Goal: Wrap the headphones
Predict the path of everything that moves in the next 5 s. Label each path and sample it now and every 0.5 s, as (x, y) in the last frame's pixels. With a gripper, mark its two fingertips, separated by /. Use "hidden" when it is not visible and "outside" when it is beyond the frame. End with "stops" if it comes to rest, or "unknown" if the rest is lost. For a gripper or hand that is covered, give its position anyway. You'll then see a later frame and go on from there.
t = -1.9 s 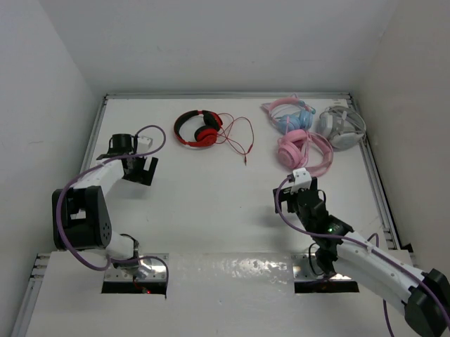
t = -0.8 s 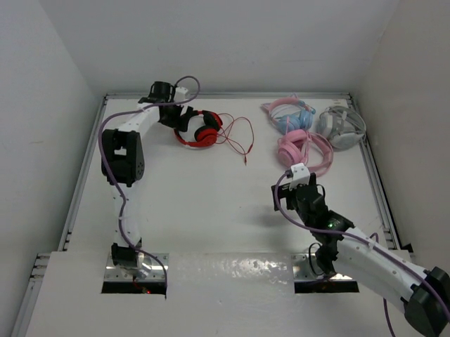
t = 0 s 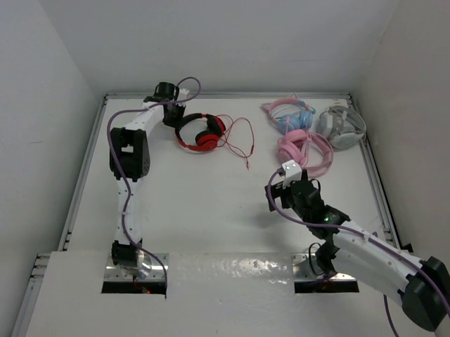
red and black headphones: (202, 132) (203, 120) (205, 107) (207, 100) (205, 116) (210, 143) (221, 155) (224, 155) (217, 143) (210, 118) (211, 117)
robot's left gripper: (180, 128)/(182, 128) (166, 50)/(168, 51) (181, 76)/(183, 77) (184, 78)/(186, 79) (178, 85)/(179, 86) (198, 124)/(199, 125) (208, 135)/(209, 136) (214, 132)/(214, 133) (204, 115)/(205, 116) (194, 90)/(195, 91) (193, 90)/(195, 91)
robot's right gripper: (266, 194)/(289, 183) (257, 180)/(280, 166) (231, 175)/(249, 154) (226, 168)/(245, 151) (248, 159)/(250, 158) (251, 114)/(251, 113) (250, 104)/(250, 104) (239, 116)/(247, 110) (239, 140)/(254, 128) (232, 162)/(245, 154) (218, 165)/(232, 158)

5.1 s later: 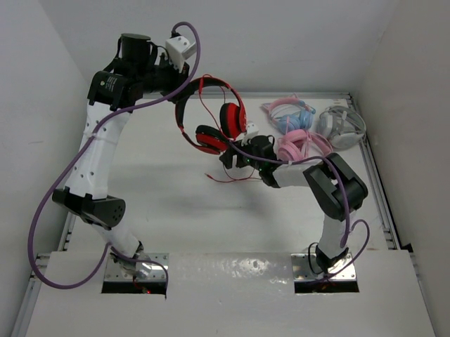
red and black headphones: (211, 117) (211, 119) (206, 132) (204, 139) (206, 145) (199, 156) (206, 171) (221, 193) (227, 194) (226, 181) (223, 163)
robot's left gripper: (193, 90)/(195, 91) (195, 90)/(196, 91) (190, 105)/(191, 106) (191, 112)/(192, 113) (197, 117)/(198, 118) (184, 130)/(185, 131) (199, 147)/(199, 148) (217, 164)/(217, 165) (230, 164)/(230, 166) (228, 147)/(228, 148) (224, 137)/(225, 139)
robot's right gripper: (220, 157)/(235, 153) (223, 149)/(224, 149) (274, 122)/(274, 122) (298, 121)/(299, 122) (295, 122)/(296, 123) (303, 94)/(303, 94) (317, 25)/(318, 25) (309, 39)/(310, 39) (301, 67)/(302, 67) (300, 85)/(300, 85) (301, 89)/(302, 89)

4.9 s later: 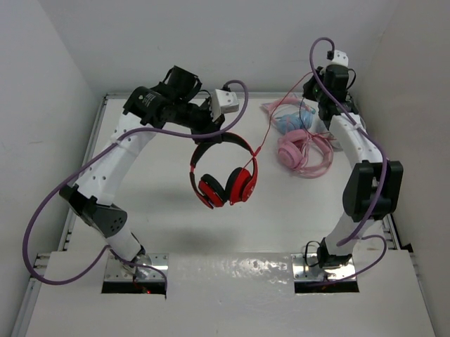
red and black headphones: (224, 171) (211, 114) (174, 56) (154, 56) (148, 58) (151, 58) (153, 58) (190, 116) (215, 141) (223, 140) (222, 144)
robot's left gripper: (223, 140)/(223, 141) (197, 87)/(197, 88) (151, 57)/(152, 56) (126, 65)/(127, 64) (118, 71)/(120, 70) (124, 70)/(125, 69) (127, 70)/(128, 69) (173, 101)/(175, 101) (192, 114)/(193, 115) (207, 116)/(208, 117) (208, 118)/(209, 119)
robot's right gripper: (305, 85)/(305, 85) (260, 130)/(260, 130) (219, 151)/(219, 151) (191, 173)/(191, 173) (182, 175)/(182, 175) (169, 181)/(170, 180) (167, 181)/(167, 181) (186, 150)/(186, 149) (256, 107)/(257, 107) (276, 112)/(277, 112) (264, 116)/(264, 115)

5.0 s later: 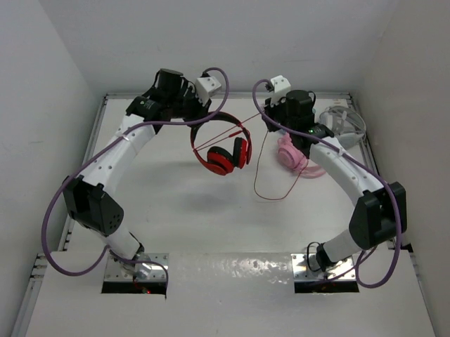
red and black headphones: (221, 144) (221, 125) (208, 101) (194, 78) (168, 56) (148, 51) (142, 54) (176, 86) (194, 120) (208, 148) (216, 146)
robot's left gripper: (208, 117)/(209, 119) (207, 97)/(208, 98) (203, 85)/(205, 86) (184, 65)/(185, 66) (147, 64)/(148, 63) (123, 63)/(124, 62) (117, 70)/(118, 69) (146, 86)/(148, 86) (172, 112)/(174, 112) (193, 124)/(195, 125) (208, 120)/(209, 121)
robot's right gripper: (264, 116)/(264, 115) (243, 141)/(246, 139) (234, 150)/(241, 147) (242, 168)/(243, 168) (202, 179)/(202, 179) (181, 202)/(181, 201) (164, 203)/(164, 202) (161, 208)/(161, 207) (207, 137)/(207, 136) (265, 92)/(266, 92) (285, 100)/(285, 100)

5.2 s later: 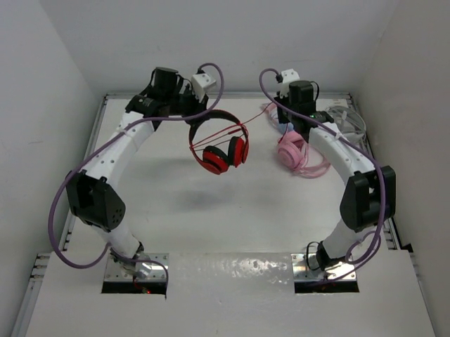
red and black headphones: (219, 143) (207, 113) (195, 95) (189, 103) (202, 148) (201, 161) (209, 171) (213, 173) (217, 169) (211, 172) (205, 167)
robot's left gripper: (208, 115)/(209, 116) (194, 84)/(195, 85) (185, 83)/(186, 83) (170, 93)/(171, 93) (180, 128)/(182, 129) (180, 139)/(182, 140) (197, 150)/(198, 151) (202, 155)/(203, 156) (203, 149)/(204, 150) (194, 151)/(195, 152) (188, 145)/(190, 146)
robot's right gripper: (280, 111)/(281, 111) (241, 139)/(241, 139) (199, 162)/(199, 161) (159, 163)/(159, 162) (176, 183)/(177, 183) (201, 166)/(202, 166) (202, 157)/(202, 157) (212, 157)/(212, 157) (223, 151)/(224, 150) (227, 160)/(230, 152) (246, 159)/(255, 146)

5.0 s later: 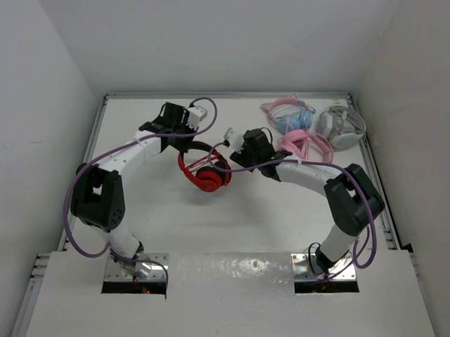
red and black headphones: (205, 167) (204, 162) (205, 164) (205, 169) (205, 169) (207, 170) (208, 165) (208, 148) stops
robot's left gripper: (188, 145)/(190, 146) (191, 138)/(192, 139) (199, 139)/(200, 141) (199, 143)/(200, 145) (199, 143)/(200, 145) (200, 145)/(201, 147) (200, 146)/(201, 147) (191, 134)/(193, 135) (188, 131)/(189, 132) (190, 133)/(191, 134) (195, 128)/(197, 129)
robot's right gripper: (246, 159)/(255, 146) (243, 152)/(250, 142) (219, 169)/(223, 159) (213, 178)/(216, 168) (216, 173)/(217, 172) (218, 176)/(219, 174) (221, 175)/(221, 174) (224, 171)/(225, 170) (227, 164)/(228, 163) (231, 161)/(231, 161) (228, 171)/(228, 170)

